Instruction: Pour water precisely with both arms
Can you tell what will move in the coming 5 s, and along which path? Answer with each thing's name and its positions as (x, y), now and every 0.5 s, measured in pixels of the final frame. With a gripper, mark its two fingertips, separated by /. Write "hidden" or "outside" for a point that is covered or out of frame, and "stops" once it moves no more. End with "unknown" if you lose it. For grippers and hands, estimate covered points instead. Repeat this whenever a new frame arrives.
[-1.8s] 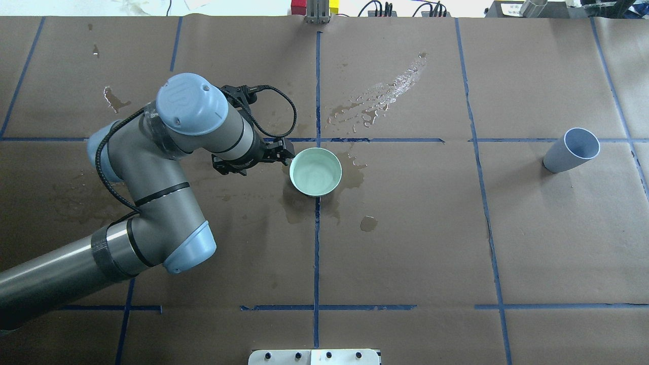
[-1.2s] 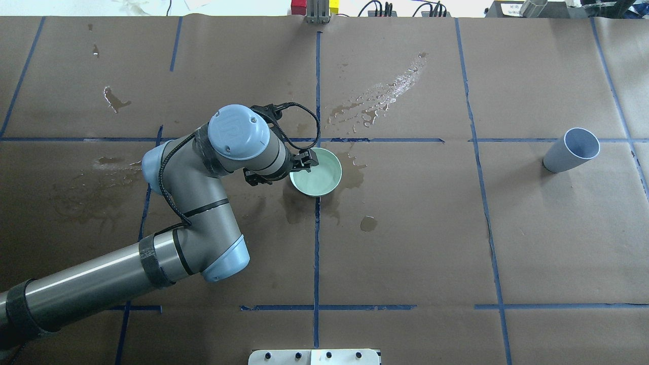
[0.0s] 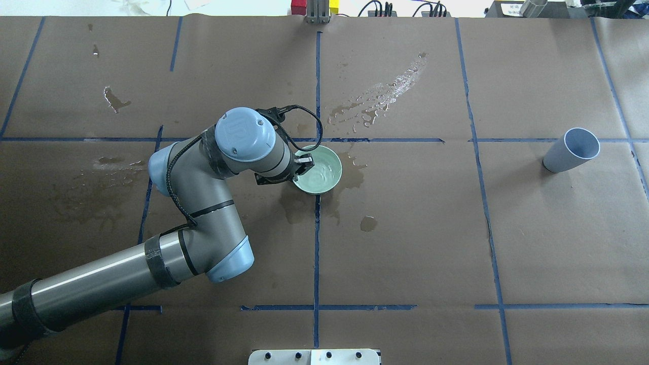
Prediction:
light green bowl: (316, 170) (263, 150) (210, 129) (133, 114) (58, 131) (37, 147) (38, 149) (42, 151) (51, 158) (57, 165) (62, 175)
robot's left gripper: (292, 178)/(293, 178) (273, 158)/(274, 158) (206, 130)/(207, 130) (111, 118)/(112, 118) (36, 131)/(37, 130) (14, 147)/(15, 147) (14, 151)/(15, 151) (22, 154)/(23, 154) (30, 160)/(31, 160) (37, 170)/(38, 170) (42, 177)/(43, 177)

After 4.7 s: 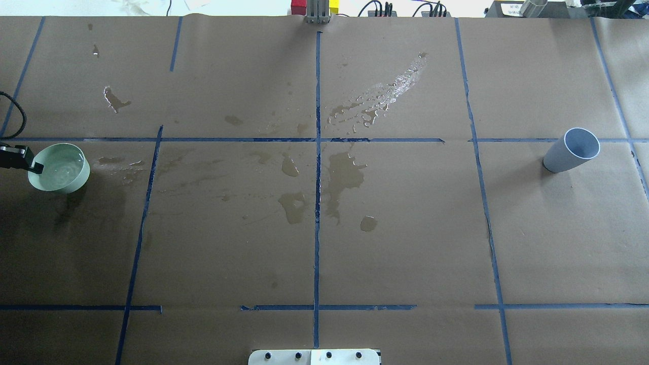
light green bowl: (59, 168) (64, 177) stops
robot's left gripper: (39, 173)/(40, 173) (42, 178)/(43, 178) (36, 179)/(49, 179) (27, 166)/(58, 168) outside/(25, 151) outside outside outside outside outside outside

